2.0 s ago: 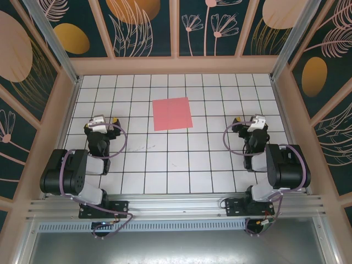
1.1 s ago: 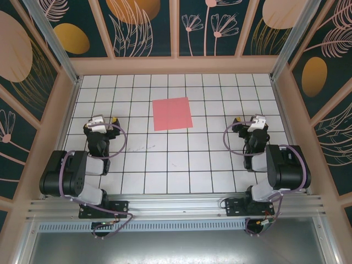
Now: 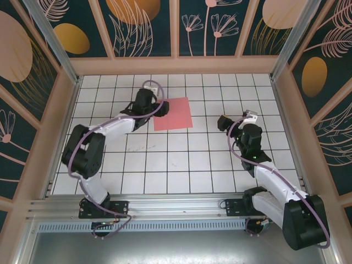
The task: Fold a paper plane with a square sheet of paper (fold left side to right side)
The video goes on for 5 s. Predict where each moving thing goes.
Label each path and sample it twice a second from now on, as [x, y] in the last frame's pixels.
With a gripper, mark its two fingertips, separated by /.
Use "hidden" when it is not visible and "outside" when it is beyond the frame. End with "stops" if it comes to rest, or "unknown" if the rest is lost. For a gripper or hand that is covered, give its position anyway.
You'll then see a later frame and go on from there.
pink square paper: [172, 114] [172, 114] [172, 114] [173, 122] [173, 133] [174, 136] [175, 136] [175, 135] [176, 135] [181, 130] [188, 121]
robot's left gripper: [153, 103]/[165, 104] [162, 107]/[171, 109] [168, 113]/[176, 116] [169, 120]/[176, 122] [170, 137]/[177, 139] [160, 136]/[167, 136] [161, 146]/[165, 145] [162, 144]/[165, 144] [160, 142]/[165, 142] [143, 125]/[152, 121] [154, 108]/[156, 110]
robot's right gripper: [223, 116]/[240, 120] [224, 117]/[241, 123] [224, 118]/[241, 123] [225, 117]/[242, 123] [221, 116]/[238, 121] [191, 114]/[209, 116] [177, 121]/[194, 121] [172, 128]/[188, 126] [173, 131]/[183, 130] [181, 125]/[186, 126] [183, 114]/[184, 113]

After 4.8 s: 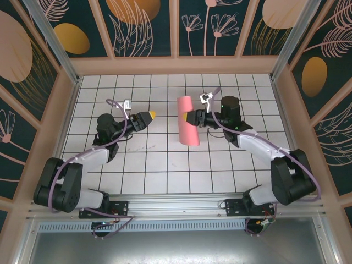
pink square paper: [188, 121] [187, 122] [186, 122] [185, 123] [181, 142] [182, 142] [183, 141] [185, 141] [188, 141] stops
robot's left gripper: [150, 115]/[155, 113] [164, 108]/[163, 113] [168, 111]/[168, 111] [170, 118]/[170, 118] [168, 135]/[169, 135] [167, 136]/[168, 136] [171, 133]/[175, 130] [181, 132]/[184, 130] [181, 132]/[183, 130] [180, 132]/[183, 130] [172, 133]/[179, 131]
robot's right gripper: [183, 115]/[186, 115] [180, 112]/[181, 110] [182, 108]/[184, 106] [192, 111]/[204, 111] [196, 128]/[198, 129] [193, 140]/[193, 140] [193, 140]/[193, 140] [191, 138]/[192, 139] [189, 130]/[194, 132] [186, 138]/[186, 138] [195, 140]/[195, 140]

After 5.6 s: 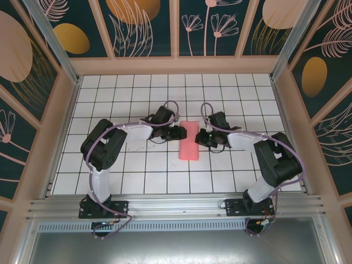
robot's right gripper: [196, 141]/[197, 141] [200, 132]/[207, 134] [207, 127]/[216, 132] [206, 128]/[215, 132] [205, 129]/[214, 133] [203, 130]/[212, 135] [202, 132]/[211, 136] [201, 135]/[206, 137] [195, 139]/[196, 140] [195, 142]/[195, 142] [195, 142]/[195, 143]

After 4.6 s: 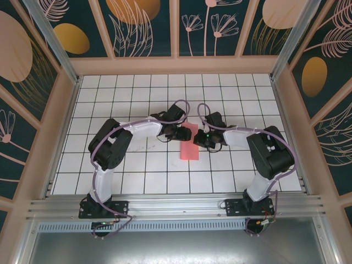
robot's left gripper: [178, 136]/[188, 137] [183, 130]/[188, 130] [185, 139]/[188, 139] [181, 141]/[183, 141] [181, 136]/[182, 136] [186, 143]/[187, 143] [185, 144]/[186, 144] [185, 144]/[186, 144] [185, 145]/[187, 145] [182, 157]/[184, 157] [178, 151]/[179, 151]
robot's right gripper: [195, 142]/[195, 143] [195, 142]/[195, 143] [195, 142]/[195, 143] [195, 142]/[195, 143] [195, 142]/[195, 143] [195, 142]/[195, 143] [193, 136]/[193, 136] [188, 131]/[189, 131] stops

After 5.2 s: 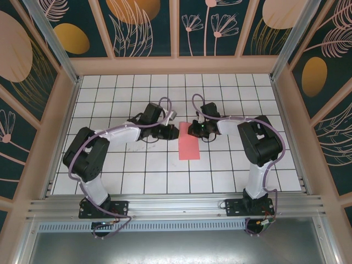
robot's left gripper: [179, 136]/[180, 136] [183, 134]/[184, 134] [181, 136]/[183, 136] [181, 136]/[182, 136] [181, 136]/[183, 136] [184, 130]/[186, 130] [183, 130]/[185, 130] [181, 124]/[183, 123] [174, 117]/[177, 117] [180, 128]/[183, 127] [180, 134]/[183, 133]
robot's right gripper: [189, 133]/[189, 133] [189, 133]/[189, 133] [189, 133]/[189, 133] [190, 125]/[192, 125] [191, 150]/[193, 151] [192, 152]/[194, 152] [192, 152]/[194, 152] [192, 152]/[194, 152] [191, 150]/[193, 151] [194, 126]/[206, 130] [194, 133]/[206, 137]

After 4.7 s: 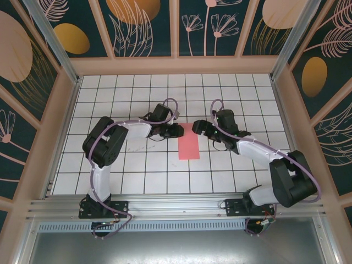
robot's left gripper: [180, 134]/[183, 133] [180, 134]/[183, 134] [180, 134]/[183, 134] [180, 134]/[183, 134] [170, 129]/[178, 130] [178, 144]/[189, 152] [190, 149]/[202, 160] [188, 150]/[197, 157] [192, 153]/[192, 153] [189, 148]/[189, 148] [186, 148]/[186, 148]
robot's right gripper: [194, 126]/[208, 131] [195, 141]/[204, 144] [193, 144]/[201, 148] [190, 145]/[198, 149] [188, 139]/[194, 143] [185, 127]/[190, 132] [185, 128]/[191, 132] [185, 128]/[191, 133] [186, 129]/[193, 133] [195, 110]/[206, 115] [203, 143]/[203, 143]

